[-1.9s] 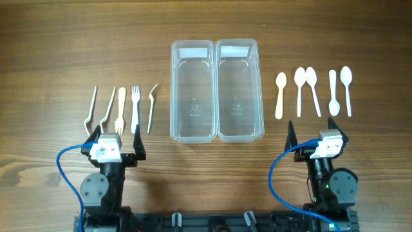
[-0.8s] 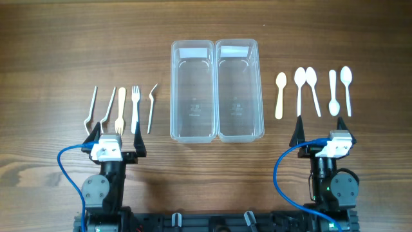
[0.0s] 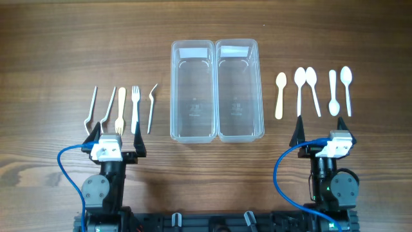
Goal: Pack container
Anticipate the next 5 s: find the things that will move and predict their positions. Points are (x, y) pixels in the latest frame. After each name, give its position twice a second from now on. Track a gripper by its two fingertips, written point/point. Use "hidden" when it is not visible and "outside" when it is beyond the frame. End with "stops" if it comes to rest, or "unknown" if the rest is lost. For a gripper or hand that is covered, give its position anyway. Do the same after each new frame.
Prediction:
pale yellow plastic spoon: (280, 95) (280, 95) (280, 95) (280, 95) (280, 95) (280, 95) (280, 95) (280, 95) (280, 95) (282, 93) (288, 84)
robot's right gripper: (301, 117)/(337, 118) (301, 117)/(337, 118) (301, 117)/(337, 118) (289, 119)/(325, 114) (304, 63)/(344, 59) (299, 64)/(309, 64) (284, 84)/(292, 85) (277, 87)/(284, 88) (276, 88)/(286, 89) (280, 89)/(282, 89) (287, 77)/(289, 77)

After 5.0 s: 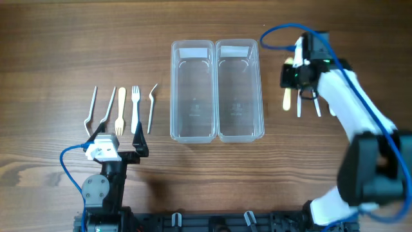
pale yellow plastic spoon: (288, 84) (245, 74) (236, 91) (231, 101) stops
white plastic spoon: (299, 90) hidden hidden (299, 90) (299, 90) (299, 90) (299, 90) (299, 91) (294, 63) (249, 76) (246, 97)
robot's right gripper: (287, 77)/(289, 77) (240, 67)/(241, 67) (228, 78)/(242, 76) (300, 58)/(316, 55) (297, 80)/(305, 80) (301, 82)/(307, 83) (296, 90)/(302, 90) (298, 89)/(298, 89) (299, 57)/(300, 57) (238, 75)/(239, 75) (288, 68)/(312, 66)

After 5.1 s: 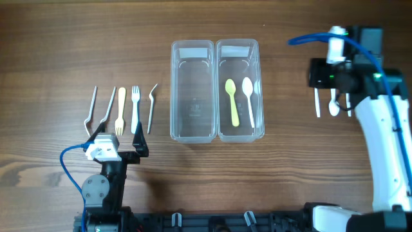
white plastic spoon: (315, 90) (315, 90) (317, 90) (301, 91) (265, 95) (237, 98) (241, 94) stops
wide-handled white plastic spoon: (333, 94) (333, 94) (333, 94) (333, 94) (333, 94) (333, 94) (333, 94) (332, 95) (329, 96) (328, 90) (297, 75)
robot's right gripper: (313, 70)/(337, 70) (319, 80)/(336, 82) (316, 90)/(316, 90) (314, 70)/(314, 70) (250, 64)/(251, 63) (257, 66)/(283, 62) (336, 77)/(356, 80) (319, 99)/(336, 102) (320, 99)/(334, 102) (324, 100)/(325, 100) (309, 77)/(310, 77)

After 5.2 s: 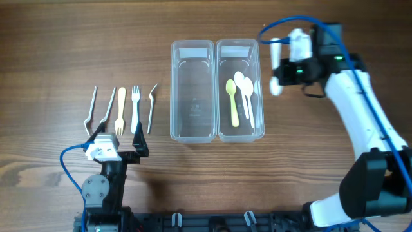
wide-handled white plastic spoon: (276, 68) (238, 77) (239, 86) stops
white plastic spoon: hidden (347, 90) (347, 90) (347, 90) (347, 90) (313, 89) (271, 88) (229, 88) (233, 94) stops
robot's right gripper: (273, 72)/(274, 72) (229, 78)/(246, 73) (316, 62)/(336, 64) (340, 77)/(355, 78) (339, 87)/(353, 88) (337, 84)/(337, 84) (277, 45)/(277, 45) (221, 84)/(233, 80) (201, 95)/(226, 85) (258, 67)/(287, 66) (308, 57)/(339, 61)

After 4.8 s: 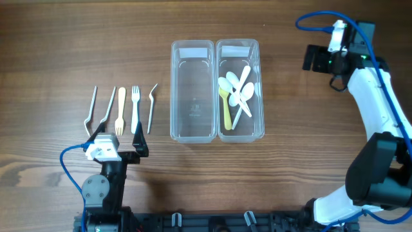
white plastic fork: (151, 108) (151, 108) (151, 108) (151, 108) (151, 108) (151, 108) (151, 108) (150, 106) (156, 102) (174, 99) (193, 96)
robot's left gripper: (105, 123)/(139, 123) (105, 123)/(139, 123) (104, 122)/(138, 121) (94, 95)/(131, 94) (120, 74)/(150, 66) (146, 89)/(158, 88) (149, 101)/(160, 101) (154, 103)/(154, 103) (145, 59)/(146, 59) (189, 69)/(190, 69) (158, 57)/(190, 51)

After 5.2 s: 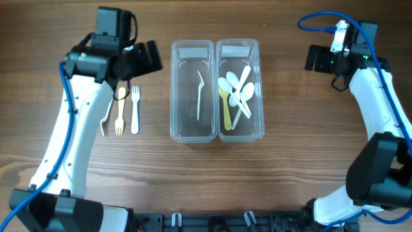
light blue plastic fork: (135, 110) (135, 110) (135, 110) (136, 111) (136, 111) (147, 110) (165, 107) (183, 104) (191, 102) stops
robot's left gripper: (120, 69)/(154, 60) (122, 109)/(151, 101) (132, 110)/(149, 108) (134, 104)/(151, 103) (141, 104)/(141, 104) (161, 69)/(161, 69) (184, 81)/(195, 79) (121, 72)/(143, 65) (121, 100)/(134, 98) (117, 112)/(131, 110) (119, 116)/(133, 114)

